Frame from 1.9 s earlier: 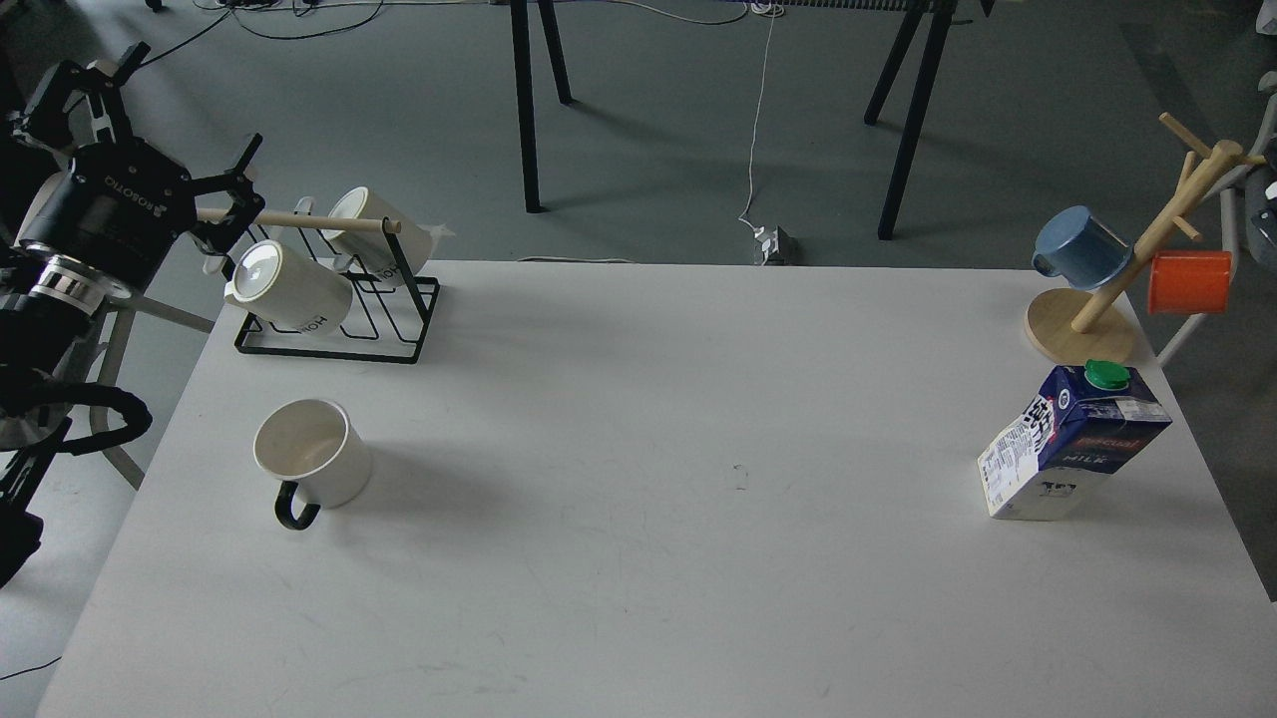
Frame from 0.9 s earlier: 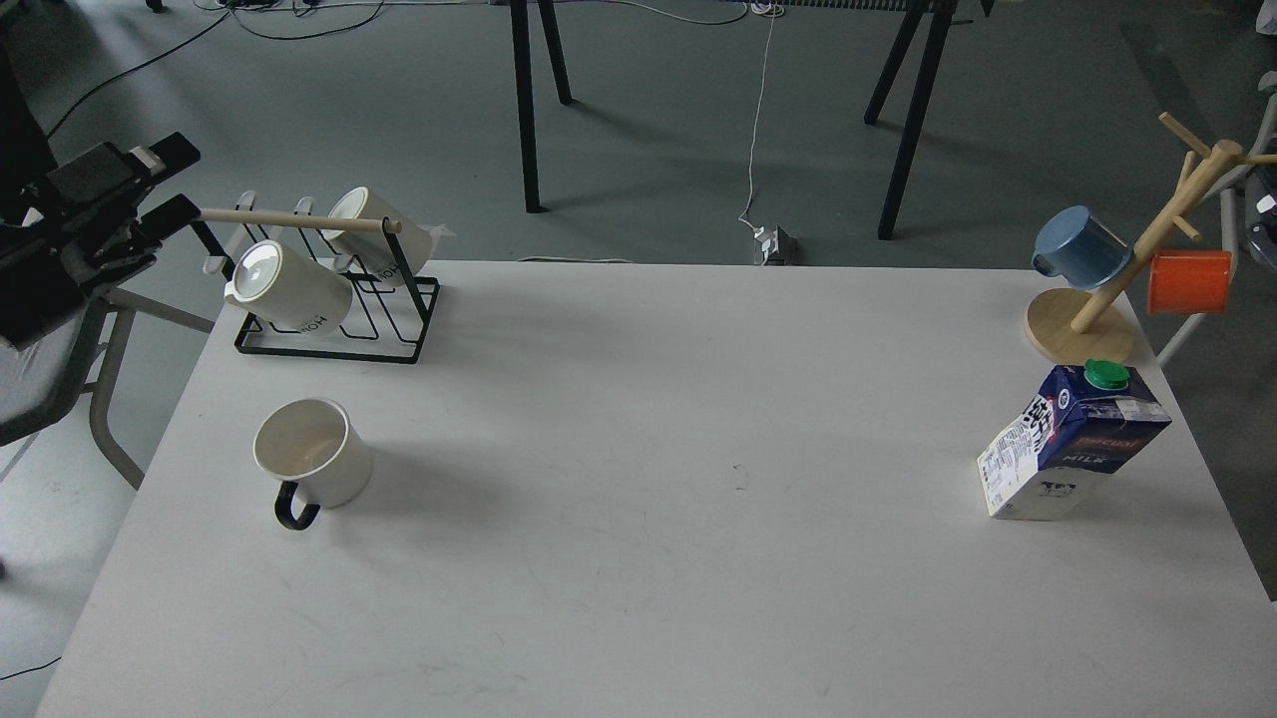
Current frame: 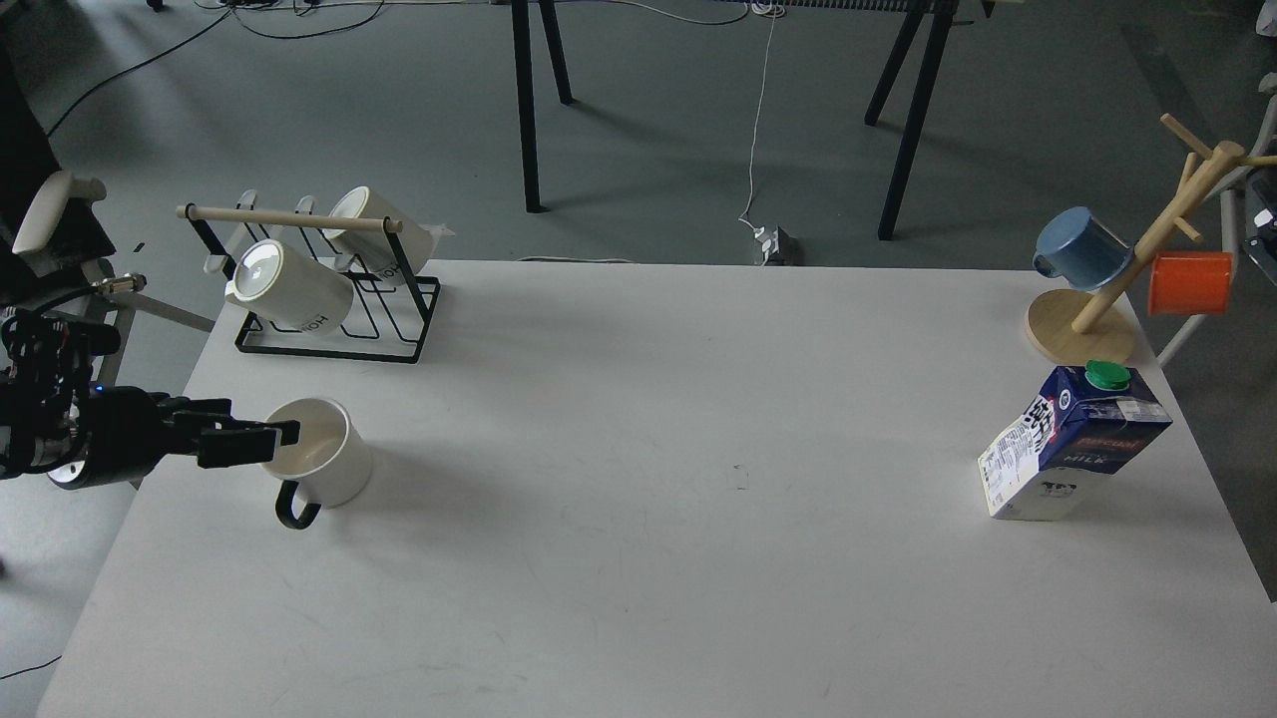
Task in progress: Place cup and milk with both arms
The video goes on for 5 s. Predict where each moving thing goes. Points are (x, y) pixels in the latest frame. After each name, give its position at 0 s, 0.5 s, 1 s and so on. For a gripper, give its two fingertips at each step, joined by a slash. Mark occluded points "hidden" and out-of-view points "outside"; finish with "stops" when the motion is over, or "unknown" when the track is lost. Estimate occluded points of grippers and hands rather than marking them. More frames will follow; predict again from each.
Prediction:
white mug with black handle: (313, 457) (313, 457) (313, 457) (327, 467) (327, 431) (557, 445) (687, 494) (701, 515) stops
robot's left gripper: (290, 433)/(226, 414) (311, 438)/(248, 424) (315, 443)/(267, 437) (301, 432)/(298, 431) (291, 427)/(291, 427) (554, 370)/(554, 370) (697, 472)/(694, 468) (687, 489)/(674, 475) (666, 472)/(626, 440) (372, 205)/(378, 265) (284, 218)/(303, 284)
robot's right gripper: outside/(1262, 195) outside/(1262, 206) outside/(1265, 206) outside/(1265, 217) outside/(1265, 219) outside outside outside outside/(1268, 213) outside outside

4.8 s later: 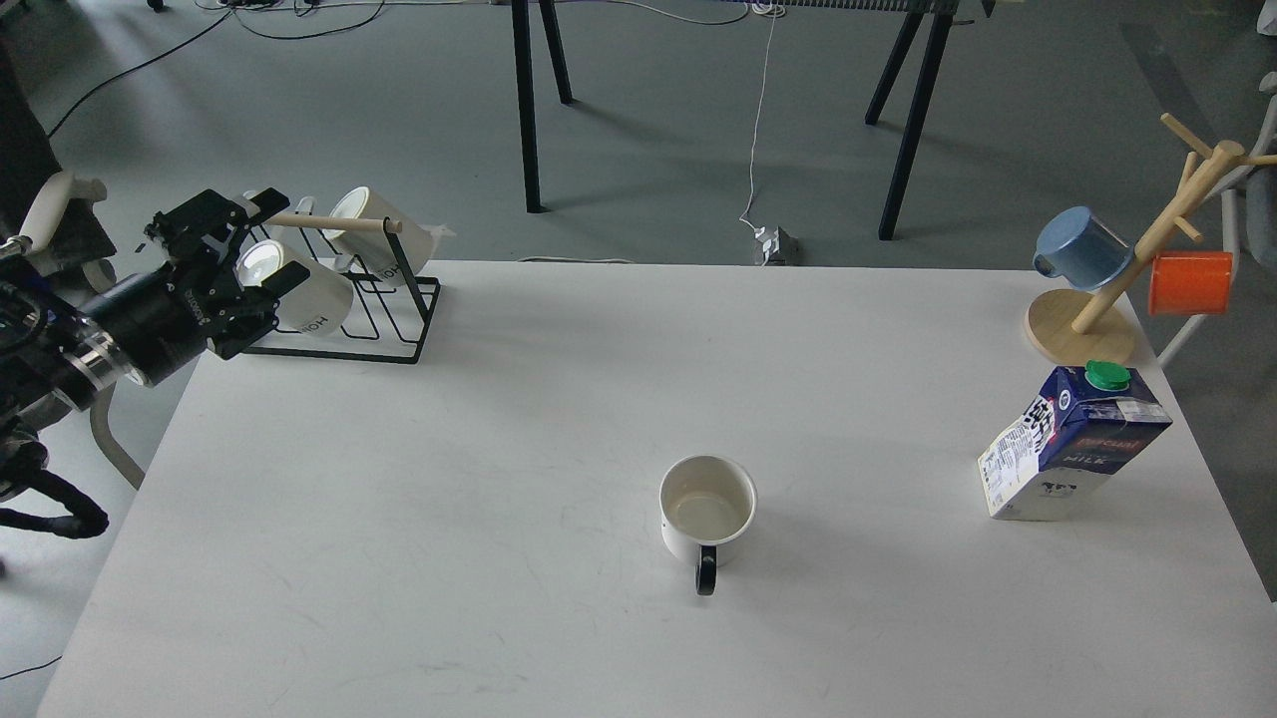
robot's left gripper: (282, 216)/(301, 282) (289, 222)/(308, 288) (298, 248)/(314, 312) (299, 266)/(314, 329) (299, 279)/(313, 342) (300, 283)/(314, 346) (300, 288)/(314, 351) (307, 291)/(321, 355) (309, 295)/(323, 358) stops
robot's right gripper: outside (1250, 608)/(1162, 628) (1144, 546)/(1066, 567) (1141, 476)/(1062, 497) (1133, 468)/(1054, 486) (1130, 454)/(1051, 471) (1120, 455)/(1042, 472) (1095, 464)/(1019, 479) (1120, 459)/(1042, 470) (1120, 462)/(1042, 474) (1102, 438)/(1037, 447)

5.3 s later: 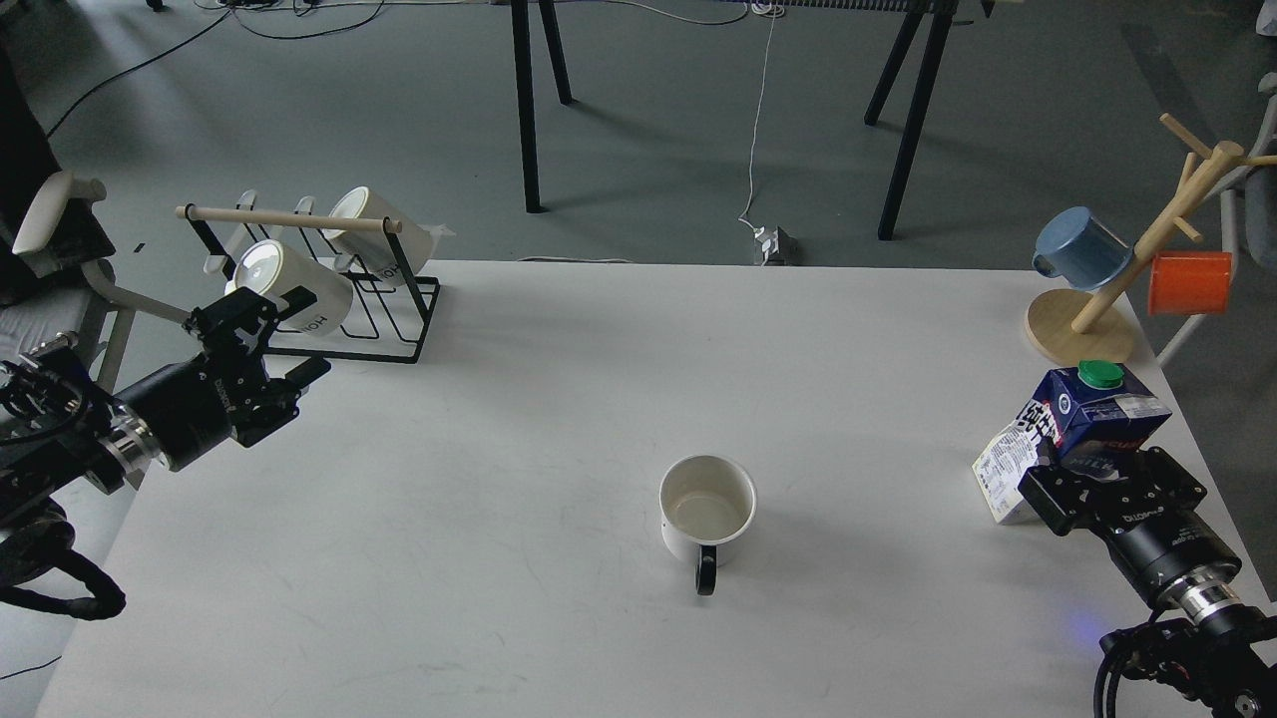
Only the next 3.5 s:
blue and white milk carton: (1069, 443) (941, 440) (836, 446) (832, 457) (828, 468) stops
robot's right gripper: (1072, 435)/(1043, 439) (957, 407)/(929, 421) (834, 437)/(808, 457) (833, 456)/(797, 485) (844, 473)/(782, 526) (887, 570)/(826, 625) (1191, 499)/(1111, 551) (1201, 284)/(1110, 343)

